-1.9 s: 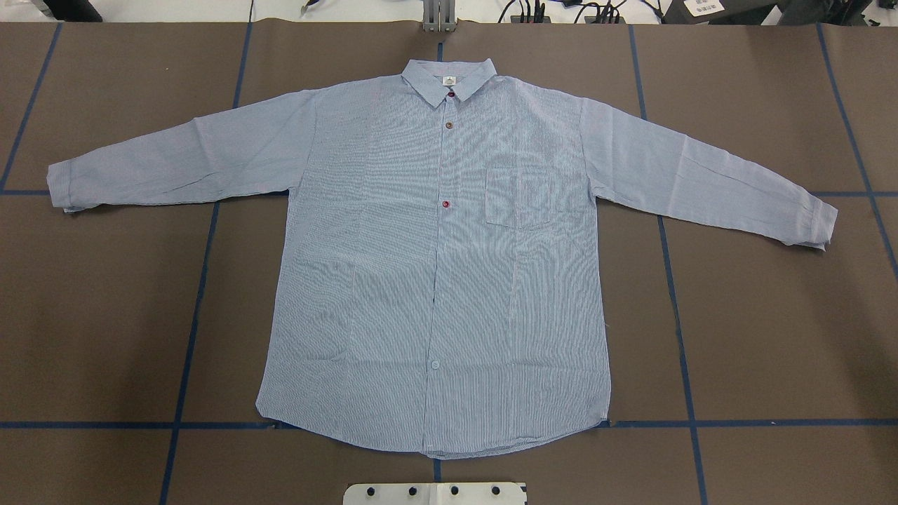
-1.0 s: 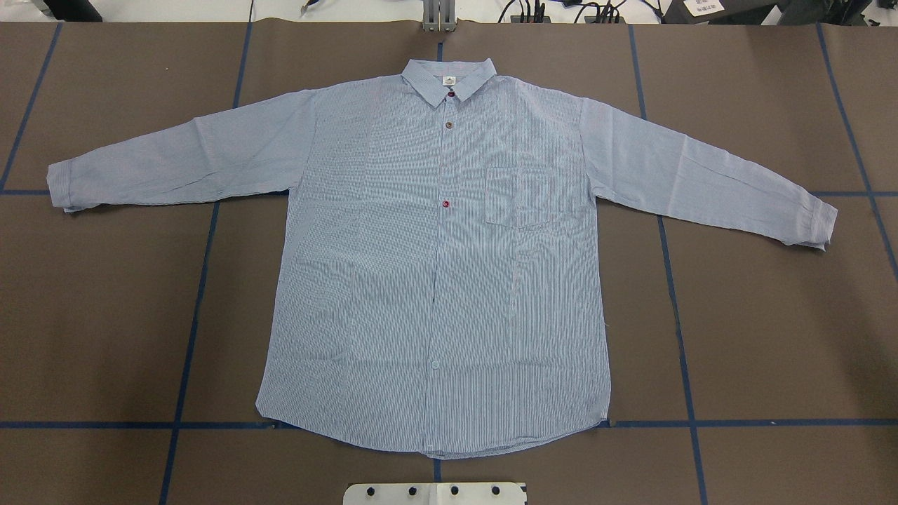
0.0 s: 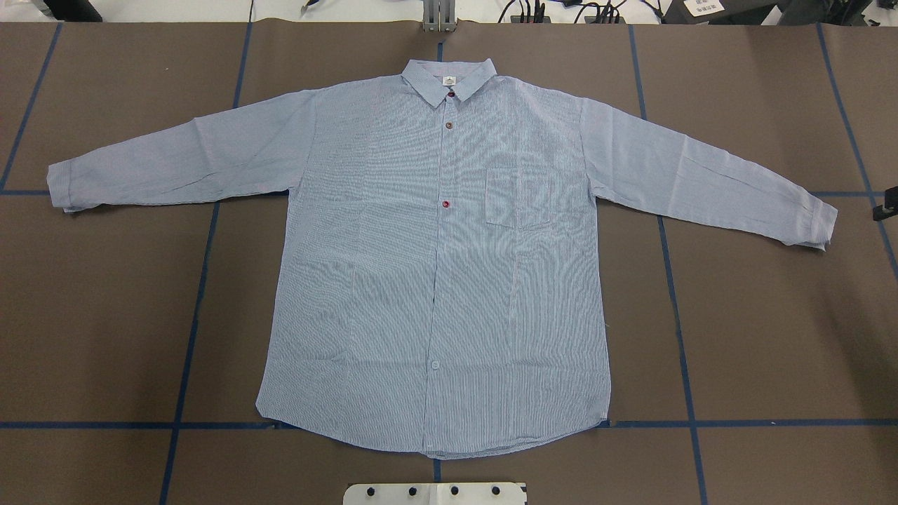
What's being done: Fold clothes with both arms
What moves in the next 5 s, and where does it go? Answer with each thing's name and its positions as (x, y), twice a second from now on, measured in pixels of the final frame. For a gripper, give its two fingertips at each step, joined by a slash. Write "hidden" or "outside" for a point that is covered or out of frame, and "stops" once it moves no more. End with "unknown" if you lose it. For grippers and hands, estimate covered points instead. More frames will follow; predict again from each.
light blue striped shirt: (441, 244) (441, 244) (441, 244) (441, 244) (441, 244) (439, 244) (437, 244) (431, 244) (419, 245) (411, 247) (408, 248)
robot's right gripper: (880, 215)/outside (840, 205)/(889, 228) (808, 208)/(855, 231) (800, 224)/(847, 245) (797, 233)/(840, 252) (802, 234)/(813, 240) (803, 216)/(806, 217) (719, 167)/(722, 168) (572, 134)/(575, 135) (467, 116)/(470, 117) (421, 123)/(424, 124)

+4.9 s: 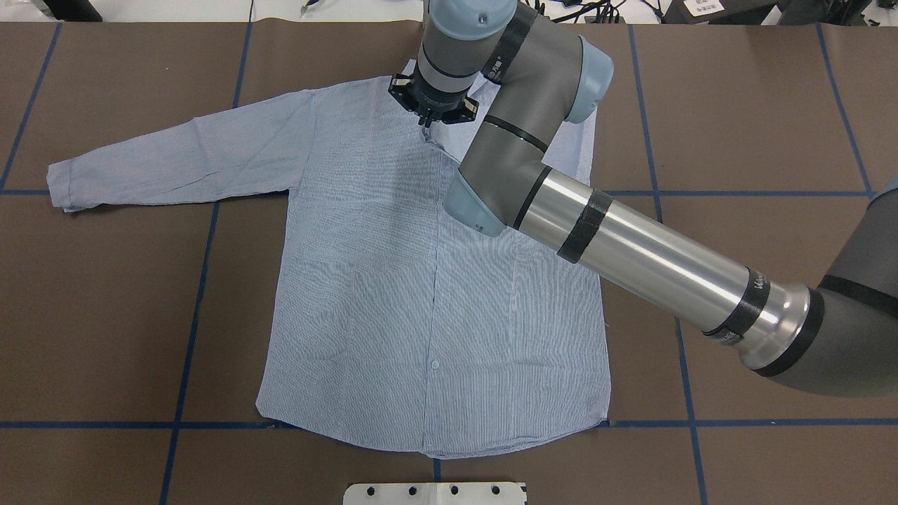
robot's left gripper: outside outside outside outside outside/(28, 117) (3, 152)/(47, 154) (24, 170)/(58, 168) (36, 182)/(64, 179) (42, 190)/(65, 187) (47, 196)/(64, 194) (66, 183)/(66, 183)
robot's right gripper: (423, 122)/(426, 123) (406, 131)/(408, 132) (396, 139)/(401, 140) (345, 131)/(388, 146) (381, 113)/(430, 135) (484, 120)/(532, 140) (516, 125)/(564, 145) (522, 123)/(570, 144) (526, 121)/(575, 141) stops

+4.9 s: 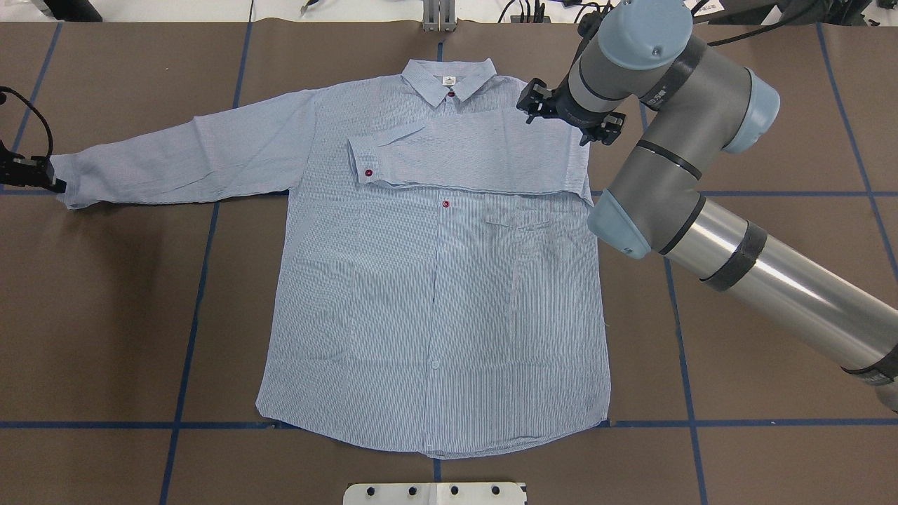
light blue striped shirt: (410, 248) (418, 250) (427, 252) (437, 258) (441, 262) stops
robot's left gripper: (63, 187)/(64, 187) (112, 128)/(113, 128) (284, 126)/(284, 126) (447, 141)/(447, 141) (494, 143)/(494, 143) (520, 159)/(521, 159) (537, 166)/(542, 166) (536, 162)/(591, 152) (478, 171)/(534, 164) (389, 186)/(444, 185) (372, 189)/(427, 188)
robot's right gripper: (531, 120)/(580, 140) (552, 113)/(602, 134) (617, 115)/(670, 131) (683, 120)/(738, 132) (694, 120)/(749, 132) (696, 119)/(751, 131) (702, 124)/(758, 137) (696, 126)/(751, 141) (623, 185)/(674, 209) (585, 278)/(630, 315) (580, 350)/(623, 389)

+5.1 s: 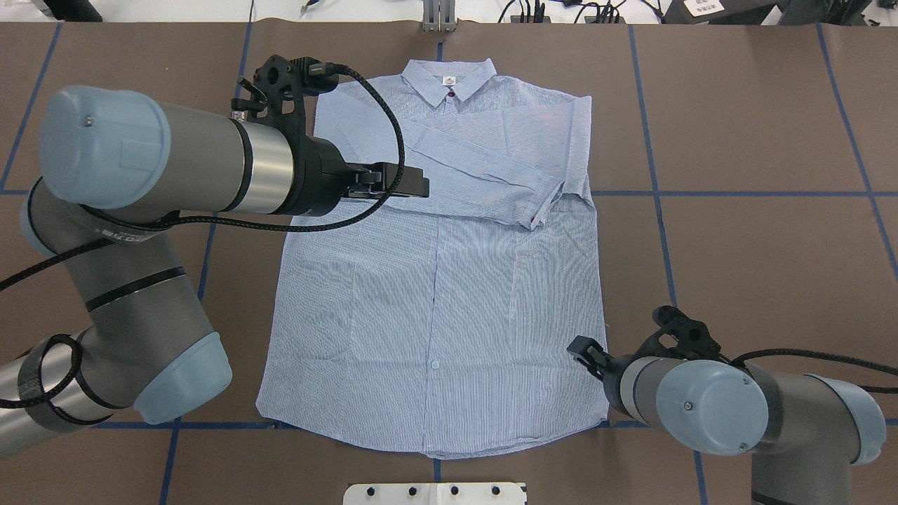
robot's left gripper: (372, 189)/(426, 188) (371, 190)/(425, 189) (370, 190)/(425, 189) (368, 192)/(422, 191) (329, 213)/(382, 211) (268, 312)/(319, 303) (249, 389)/(299, 377) (252, 417)/(297, 403) (249, 416)/(293, 402) (251, 415)/(290, 403) (255, 414)/(285, 404)
robot's right gripper: (580, 355)/(624, 394) (580, 377)/(623, 414) (581, 398)/(619, 428) (596, 412)/(610, 423) (599, 417)/(600, 417) (608, 410)/(609, 411) (615, 408)/(616, 409) stops

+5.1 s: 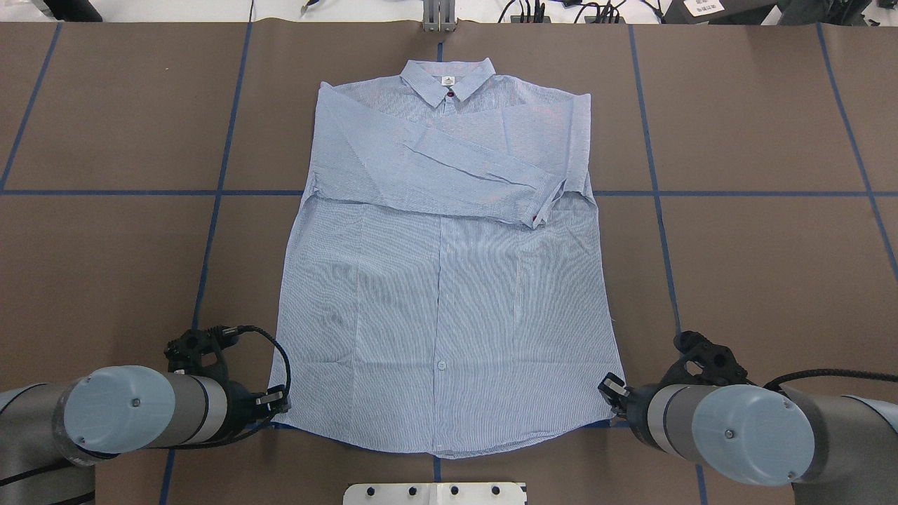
light blue striped shirt: (446, 267) (449, 268) (449, 268) (450, 272) (449, 283) (448, 287) (448, 261) (446, 239) (445, 189) stops
robot's left gripper: (256, 414)/(284, 405) (271, 409)/(271, 409) (276, 405)/(276, 405) (277, 405)/(277, 405) (260, 417)/(260, 417) (273, 421)/(273, 421) (286, 326)/(286, 326) (249, 253)/(249, 253) (225, 212)/(225, 211) (225, 187)/(226, 187) (259, 151)/(259, 151)
robot's right gripper: (620, 407)/(620, 408) (623, 407)/(624, 408) (623, 405)/(624, 405) (630, 402)/(631, 403) (644, 404)/(645, 405) (646, 376)/(647, 377) (620, 290)/(621, 291) (641, 222)/(642, 223) (667, 178)/(668, 180) (662, 152)/(663, 153) (630, 135)/(630, 136)

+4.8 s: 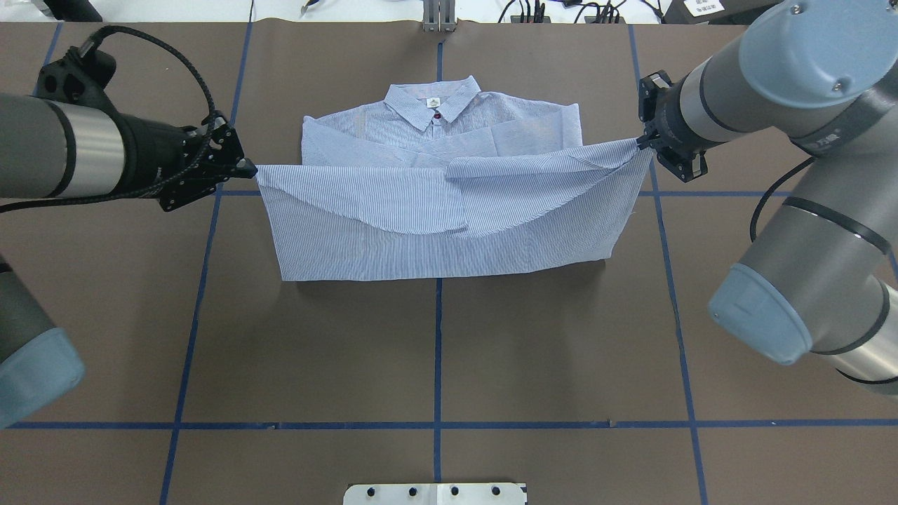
light blue striped shirt: (448, 187) (446, 185) (448, 184) (447, 181) (444, 179) (432, 173) (432, 173) (432, 173) (433, 173) (436, 175) (439, 177)
robot's left gripper: (251, 166)/(251, 166) (275, 138)/(275, 137) (289, 124)/(289, 124) (297, 119)/(297, 119) (299, 104)/(299, 104) (285, 86)/(293, 78) (268, 81)/(293, 56) (265, 81)/(290, 54) (265, 78)/(290, 51) stops
robot's right gripper: (643, 142)/(643, 143) (614, 126)/(614, 127) (602, 114)/(603, 115) (592, 108)/(592, 109) (577, 98)/(583, 111) (573, 65)/(594, 105) (565, 97)/(589, 141) (566, 173)/(591, 217) (566, 213)/(593, 255) (578, 231)/(590, 250) (588, 247)/(588, 248)

